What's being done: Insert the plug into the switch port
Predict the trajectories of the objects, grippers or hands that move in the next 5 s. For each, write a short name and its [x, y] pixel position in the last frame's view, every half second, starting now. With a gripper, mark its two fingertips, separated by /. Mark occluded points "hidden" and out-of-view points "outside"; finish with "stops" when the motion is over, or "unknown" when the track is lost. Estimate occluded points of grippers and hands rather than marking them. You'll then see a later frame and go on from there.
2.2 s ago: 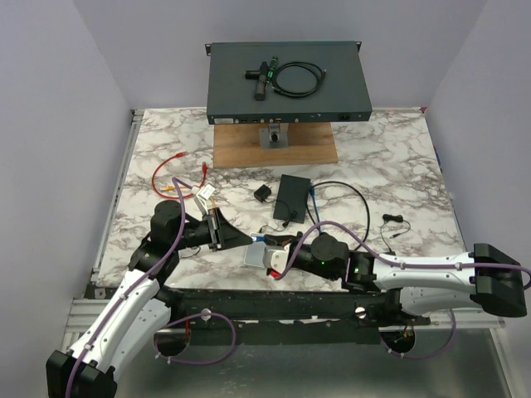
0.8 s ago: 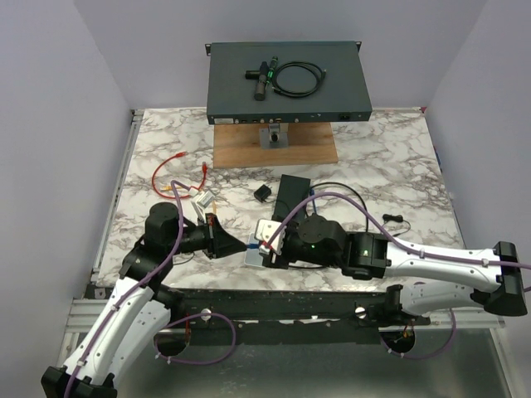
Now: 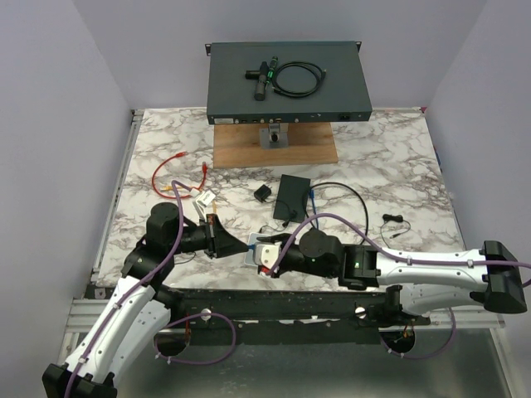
blue ethernet cable: [305, 232] [305, 233] [305, 233] [307, 234] [313, 233] [321, 233] [329, 232] stops
robot's left gripper: [248, 246]/[248, 246] [249, 247]/[249, 247] [249, 247]/[249, 248] [249, 248]/[250, 248] [239, 241]/[251, 242] [232, 240]/[246, 238] [233, 241]/[247, 238] [236, 242]/[249, 240] [243, 245]/[253, 244] [247, 248]/[254, 247] [248, 248]/[254, 247]
robot's right gripper: [255, 252]/[256, 239] [254, 251]/[255, 242] [254, 251]/[255, 246] [256, 248]/[256, 248] [272, 244]/[272, 244] [288, 243]/[288, 243] [288, 246]/[288, 246] [282, 252]/[282, 252] [279, 254]/[279, 254] stops

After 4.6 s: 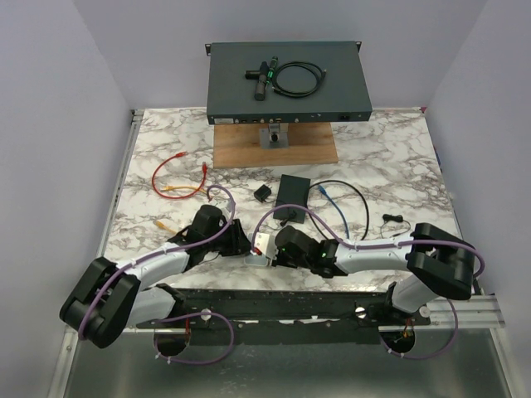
small grey network switch: [259, 250] [259, 250] [260, 250] [263, 252] [264, 251] [263, 250] [262, 248] [263, 233] [281, 205] [315, 180] [338, 168]
blue ethernet cable: [329, 232] [329, 232] [329, 232] [329, 232] [329, 232] [329, 233] [329, 233] [329, 229] [339, 222] [363, 218] [379, 220]
black ethernet cable: [334, 222] [334, 222] [334, 222] [335, 224] [335, 225] [335, 225] [335, 224] [336, 221] [348, 218] [371, 217] [389, 218]
black power adapter with thin cord: [263, 194] [263, 194] [263, 194] [263, 194] [263, 194] [263, 194] [263, 194] [263, 194] [266, 192] [273, 187] [300, 176]
black power adapter with bundled cord and barrel plug: [394, 237] [394, 237] [394, 237] [394, 237] [394, 237] [394, 237] [394, 237] [394, 237] [398, 240] [409, 247] [412, 254]
robot's left gripper: [247, 248]/[254, 248] [248, 248]/[254, 247] [249, 248]/[255, 248] [252, 249]/[257, 249] [256, 246]/[260, 246] [255, 244]/[259, 244] [251, 248]/[262, 248] [242, 246]/[260, 245] [240, 243]/[258, 243] [238, 244]/[255, 244] [236, 246]/[254, 246]
robot's right gripper: [278, 252]/[278, 252] [278, 254]/[278, 254] [276, 255]/[276, 255] [278, 256]/[278, 256] [279, 256]/[279, 256] [278, 254]/[278, 254] [276, 253]/[276, 253] [276, 243]/[276, 243] [297, 215]/[297, 215] [329, 195]/[329, 195] [347, 187]/[347, 187]

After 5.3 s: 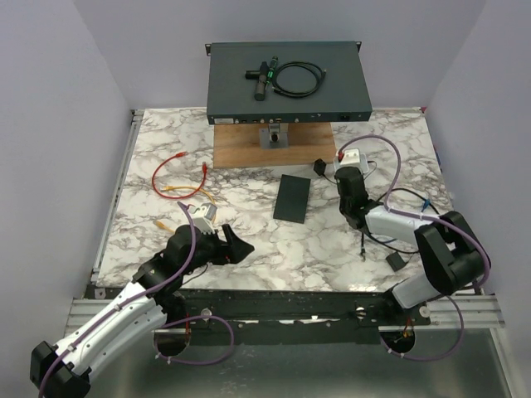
small grey network switch: [351, 163] [368, 159] stops
robot's left gripper: [236, 247]/[253, 247] [235, 249]/[252, 249] [234, 250]/[253, 250] [234, 248]/[255, 249] [237, 242]/[258, 245] [240, 245]/[259, 250] [242, 247]/[259, 255] [245, 249]/[261, 258] [249, 252]/[264, 260] stops
robot's right gripper: [355, 181]/[355, 181] [368, 174]/[368, 174] [364, 171]/[376, 173] [367, 158]/[384, 161] [374, 166]/[399, 172] [379, 200]/[401, 214] [384, 231]/[404, 249] [409, 225]/[424, 246] [425, 236]/[434, 257] [445, 244]/[448, 266] [444, 247]/[445, 265]

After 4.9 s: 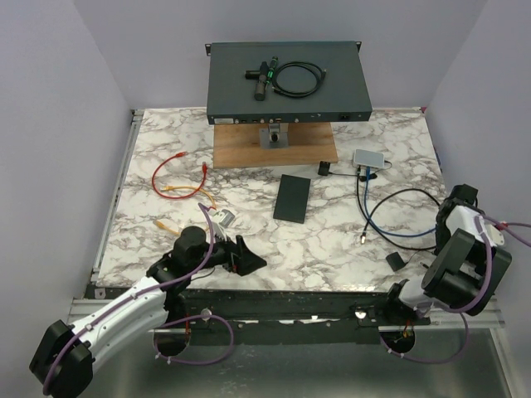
black power adapter with bundled cord and barrel plug: [412, 260] [414, 260] [422, 255] [437, 240] [429, 211] [377, 199] [318, 204] [296, 212] [280, 224] [276, 237] [276, 241]
robot's left gripper: [251, 254]/[266, 262] [252, 256]/[267, 263] [252, 256]/[267, 263] [252, 256]/[267, 263] [253, 255]/[268, 262] [257, 246]/[271, 253] [252, 234]/[266, 242] [247, 225]/[257, 238] [248, 220]/[253, 238] [254, 224]/[255, 241] [254, 229]/[255, 242]
robot's right gripper: [445, 245]/[447, 263] [444, 253]/[444, 263] [450, 252]/[450, 256] [467, 223]/[468, 227] [443, 183]/[445, 186] [369, 167]/[372, 168] [309, 192]/[311, 191] [289, 211]/[290, 208] [285, 224]/[284, 221] [276, 235]/[274, 232] [273, 238]/[271, 234]

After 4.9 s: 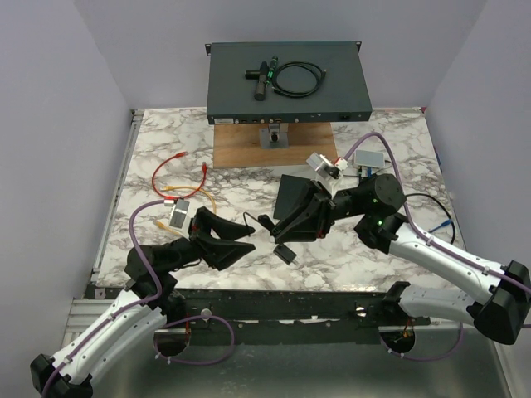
black power adapter with bundled cord and barrel plug: [276, 240] [276, 242] [269, 241] [273, 241] [280, 241] [276, 243] [247, 250] [248, 255] [250, 258] stops
robot's left gripper: [254, 228]/[255, 242] [254, 232]/[255, 242] [254, 238]/[254, 239] [255, 239]/[255, 240] [256, 235]/[256, 235] [260, 233]/[261, 234] [251, 235]/[251, 235] [248, 248]/[248, 248] [251, 254]/[252, 255] [251, 254]/[251, 254] [246, 247]/[252, 257]
robot's right gripper: [273, 237]/[271, 234] [272, 239]/[270, 236] [272, 241]/[270, 238] [276, 241]/[275, 237] [276, 236]/[277, 234] [276, 237]/[280, 232] [283, 225]/[289, 213] [274, 237]/[274, 221] [262, 246]/[259, 234] [256, 248]/[255, 243] [255, 247]/[255, 247]

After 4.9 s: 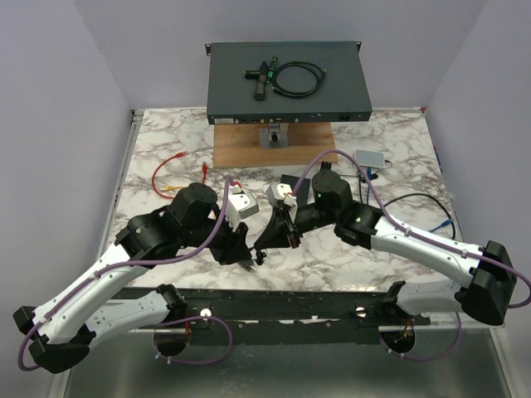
black power adapter with bundled cord and barrel plug: [251, 260] [259, 262] [266, 264] [275, 269] [276, 271] [275, 272] [275, 273] [275, 275] stops
robot's left gripper: [248, 251]/[252, 256] [239, 239]/[251, 256] [242, 235]/[252, 251] [253, 241]/[258, 249] [257, 245]/[259, 249] [258, 246]/[258, 247] [261, 247]/[261, 247] [260, 248]/[260, 248] [253, 256]/[253, 256] stops
robot's right gripper: [255, 247]/[255, 247] [264, 245]/[264, 245] [272, 246]/[272, 246] [269, 244]/[269, 244] [268, 244]/[268, 244] [268, 245]/[268, 245] [270, 250]/[269, 238] [271, 246]/[271, 233] [265, 250]/[264, 237] [260, 259]/[259, 249] [257, 266]/[256, 257]

